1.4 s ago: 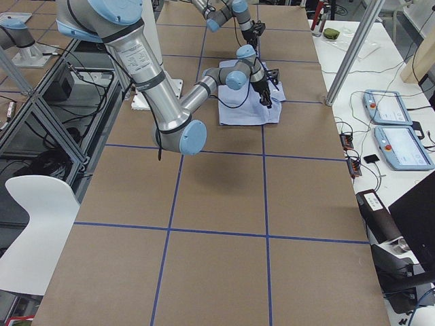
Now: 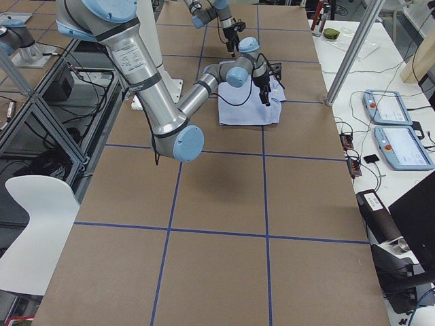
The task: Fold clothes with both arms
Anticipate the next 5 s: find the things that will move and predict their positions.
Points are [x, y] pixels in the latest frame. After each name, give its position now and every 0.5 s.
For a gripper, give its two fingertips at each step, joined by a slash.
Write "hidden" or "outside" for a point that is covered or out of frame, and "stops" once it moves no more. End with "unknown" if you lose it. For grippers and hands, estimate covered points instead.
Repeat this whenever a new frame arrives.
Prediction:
light blue shirt: [249, 93] [249, 93] [249, 93] [249, 93] [249, 90] [249, 85] [264, 82] [268, 81] stops
robot's left gripper: [239, 52]/[234, 58] [231, 60]/[227, 65] [226, 64]/[223, 68] [225, 67]/[224, 67] [232, 62]/[232, 62] [261, 51]/[261, 52] [288, 57]/[288, 57] [298, 60]/[298, 60] [301, 47]/[299, 53] [294, 37]/[290, 45] [291, 36]/[287, 44]
robot's right gripper: [270, 93]/[269, 106] [269, 93]/[268, 106] [269, 93]/[268, 106] [269, 93]/[268, 106] [269, 93]/[268, 106] [268, 92]/[267, 105] [267, 91]/[266, 104] [265, 90]/[264, 103] [261, 83]/[259, 96] [250, 83]/[244, 95] [245, 88]/[236, 98]

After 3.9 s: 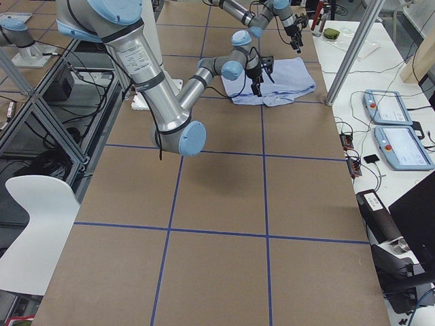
light blue shirt: [269, 81] [269, 81] [269, 81] [269, 81] [269, 81] [269, 82] [268, 83] [268, 84] [265, 85] [261, 87] [259, 87]
robot's left gripper: [301, 49]/[299, 54] [294, 37]/[290, 45] [292, 37]/[288, 44] [289, 35]/[285, 43] [289, 36]/[285, 43] [289, 36]/[285, 43] [289, 36]/[285, 43] [286, 37]/[282, 43] [257, 49]/[254, 52] [223, 59]/[221, 61] [209, 67]/[209, 69]
robot's right gripper: [262, 84]/[261, 97] [251, 83]/[245, 95] [246, 88]/[237, 98] [241, 91]/[232, 100] [240, 92]/[232, 101] [238, 96]/[235, 99] [237, 96]/[237, 96] [235, 95]/[235, 95] [229, 93]/[228, 93] [224, 92]/[224, 92] [223, 93]/[222, 93]

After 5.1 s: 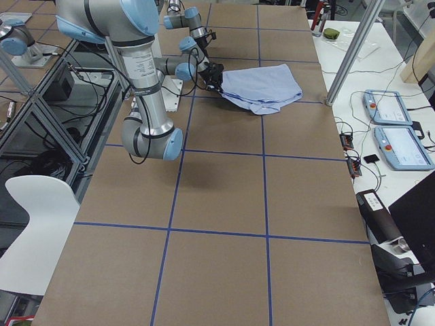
light blue shirt: [259, 88] [259, 88] [259, 88] [259, 88] [251, 88] [239, 90] [227, 91] [229, 92] [233, 93] [235, 93] [237, 94]
robot's left gripper: [209, 67]/[208, 70] [207, 75]/[206, 77] [206, 77]/[206, 79] [206, 79]/[206, 80] [206, 76]/[206, 76] [201, 60]/[201, 60] [198, 43]/[198, 43] [221, 52]/[221, 52] [244, 61]/[244, 61] [252, 71]/[252, 71] [254, 74]/[254, 75]
robot's right gripper: [223, 93]/[222, 93] [222, 93]/[222, 93] [223, 93]/[222, 93] [223, 92]/[222, 93] [222, 92]/[222, 92] [210, 81]/[210, 81] [201, 73]/[201, 74] [220, 74]/[220, 74] [244, 85]/[244, 85] [255, 94]/[255, 94] [258, 100]/[257, 100]

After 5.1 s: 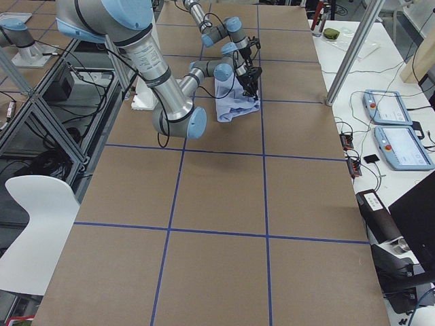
robot's left gripper: [254, 74]/[254, 75] [256, 68]/[254, 72] [257, 47]/[252, 53] [259, 17]/[251, 25] outside/[253, 5] outside/[247, 3] outside/[240, 5] outside/[237, 2] outside outside outside
robot's right gripper: [258, 99]/[257, 100] [262, 91]/[258, 98] [264, 88]/[259, 99] [260, 119]/[260, 132] [243, 171]/[249, 189] [213, 198]/[214, 221] stops

